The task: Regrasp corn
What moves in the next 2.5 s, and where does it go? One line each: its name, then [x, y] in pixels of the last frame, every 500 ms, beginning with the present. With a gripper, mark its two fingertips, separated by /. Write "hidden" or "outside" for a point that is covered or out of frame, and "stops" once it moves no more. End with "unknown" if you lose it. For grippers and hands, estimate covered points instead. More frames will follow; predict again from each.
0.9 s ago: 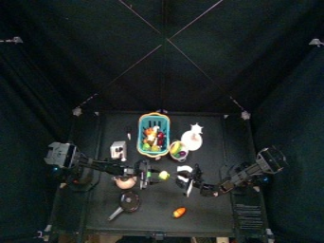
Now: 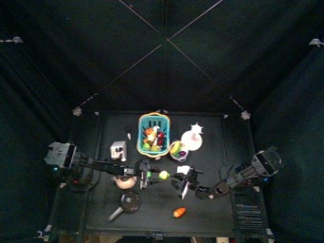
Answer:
green husk leaf: [167, 176] [167, 174] [167, 174] [168, 173] [170, 169] [171, 164]
robot's right gripper: [168, 181]/[172, 174] [168, 177]/[171, 173] [167, 178]/[172, 172] [168, 176]/[171, 171] [170, 173]/[173, 169] [170, 170]/[173, 167]

